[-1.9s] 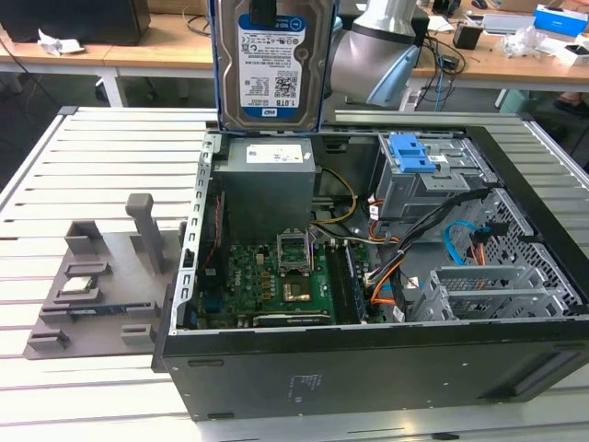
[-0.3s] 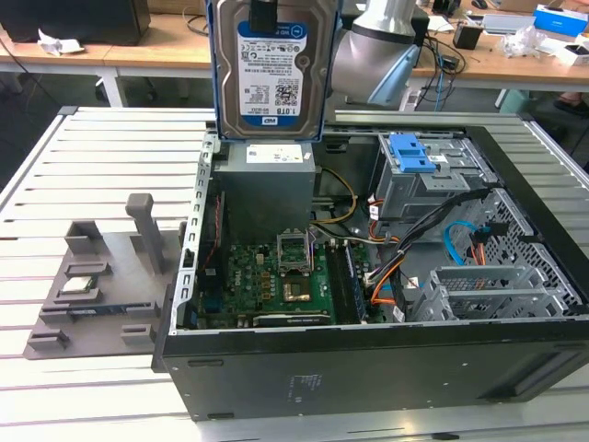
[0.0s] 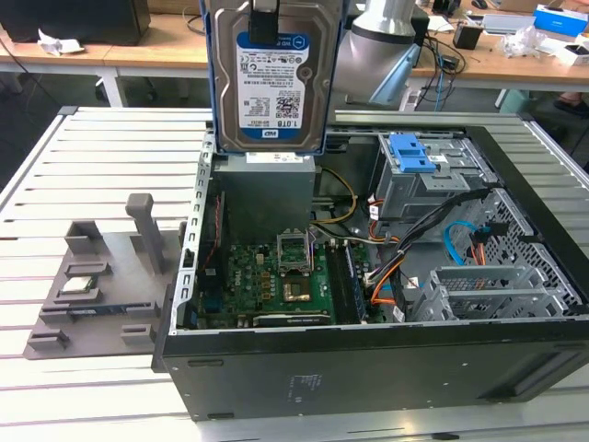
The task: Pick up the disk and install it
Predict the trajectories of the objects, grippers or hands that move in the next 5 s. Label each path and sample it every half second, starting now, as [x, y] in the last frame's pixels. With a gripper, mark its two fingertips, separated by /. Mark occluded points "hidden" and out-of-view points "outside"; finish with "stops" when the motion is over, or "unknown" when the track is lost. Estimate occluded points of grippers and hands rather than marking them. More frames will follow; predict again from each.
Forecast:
hard disk in blue caddy: [272, 71] [272, 73] [272, 75] [273, 77] [273, 80] [274, 84] [274, 90] [275, 95] [275, 101] [275, 107] [275, 112]
black two-finger gripper: [263, 43]/[264, 33] [263, 46]/[264, 35] [263, 48]/[264, 37] [263, 50]/[264, 39] [263, 53]/[264, 42] [263, 58]/[264, 47] [263, 65]/[264, 53] [263, 71]/[264, 59] [264, 77]/[265, 65] [264, 83]/[265, 71] [264, 89]/[265, 76]

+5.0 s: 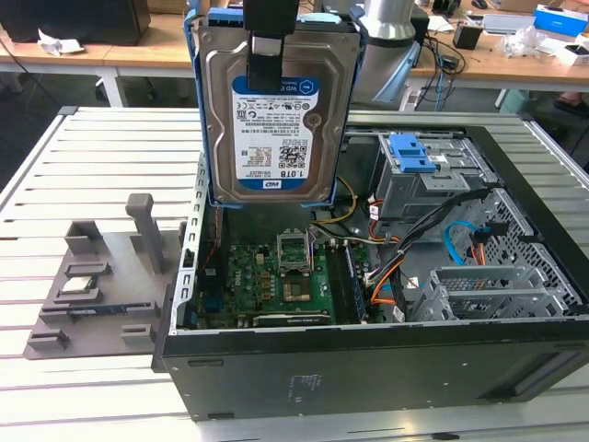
hard disk in blue caddy: [275, 112] [276, 120] [276, 128] [277, 134] [278, 141] [281, 148] [297, 150] [316, 150] [334, 150] [351, 150] [368, 150]
black two-finger gripper: [264, 89]/[265, 76] [264, 99]/[265, 85] [264, 107]/[265, 93] [264, 115]/[265, 100] [265, 122]/[266, 107] [267, 129]/[268, 114] [286, 131]/[286, 116] [307, 132]/[306, 116] [327, 132]/[325, 116] [346, 132]/[343, 117] [364, 133]/[361, 117]

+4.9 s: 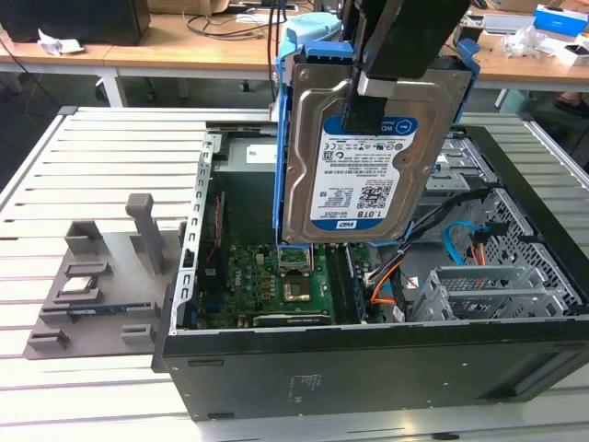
hard disk in blue caddy: [364, 150] [381, 150] [397, 150] [413, 150] [425, 150] [439, 150] [457, 150] [476, 150] [488, 150] [502, 150] [518, 150]
black two-finger gripper: [361, 133]/[358, 117] [379, 133]/[375, 117] [396, 133]/[392, 118] [413, 134]/[408, 118] [427, 134]/[421, 118] [442, 134]/[435, 118] [462, 134]/[455, 118] [482, 134]/[475, 119] [497, 134]/[489, 119] [512, 135]/[503, 119] [530, 135]/[520, 120]

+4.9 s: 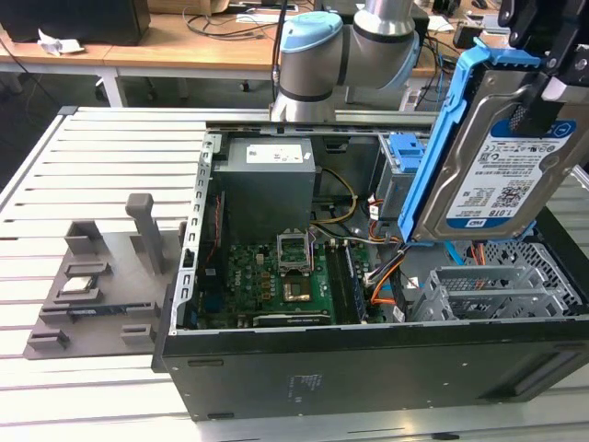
hard disk in blue caddy: [515, 150] [529, 150] [542, 151] [552, 153] [552, 161] [550, 169] [555, 177] [559, 183] [561, 186] [564, 189] [566, 193]
black two-finger gripper: [526, 135]/[517, 120] [543, 135]/[533, 120] [558, 136]/[548, 121] [569, 139]/[558, 123] [568, 146]/[557, 131] [566, 156]/[555, 140] [572, 165]/[561, 149] [576, 172]/[565, 156] [579, 175]/[568, 160] [581, 179]/[570, 163] [584, 183]/[573, 167]

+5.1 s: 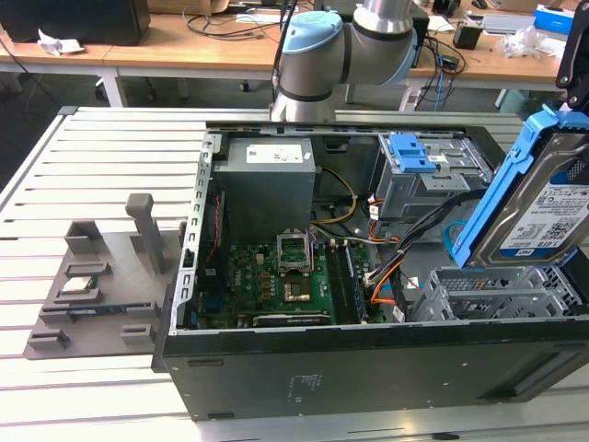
hard disk in blue caddy: [567, 193] [565, 197] [560, 204] [557, 210] [555, 214] [552, 216] [549, 219] [547, 221] [538, 228] [532, 235] [527, 241]
black two-finger gripper: [584, 183]/[573, 168] [583, 188]/[572, 172] [577, 195]/[567, 180] [573, 201]/[563, 186] [570, 205]/[560, 191] [567, 208]/[557, 193] [564, 211]/[554, 196] [560, 214]/[551, 199] [552, 220]/[543, 206] [546, 228]/[537, 214] [540, 234]/[532, 221]

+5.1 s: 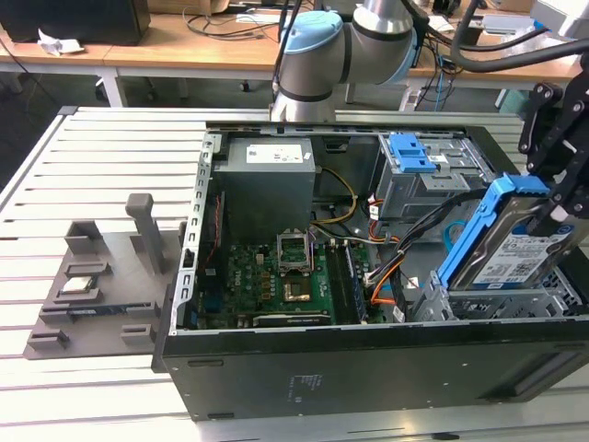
hard disk in blue caddy: [526, 242] [519, 250] [516, 254] [506, 266] [494, 280] [482, 294] [472, 305] stops
black two-finger gripper: [539, 236]/[531, 222] [532, 245]/[524, 232] [529, 249]/[521, 236] [527, 249]/[518, 235] [525, 248]/[515, 234] [523, 247]/[512, 232] [521, 245]/[509, 231] [519, 243]/[511, 233] [521, 242]/[513, 233] [524, 241]/[517, 233] [528, 241]/[521, 233]

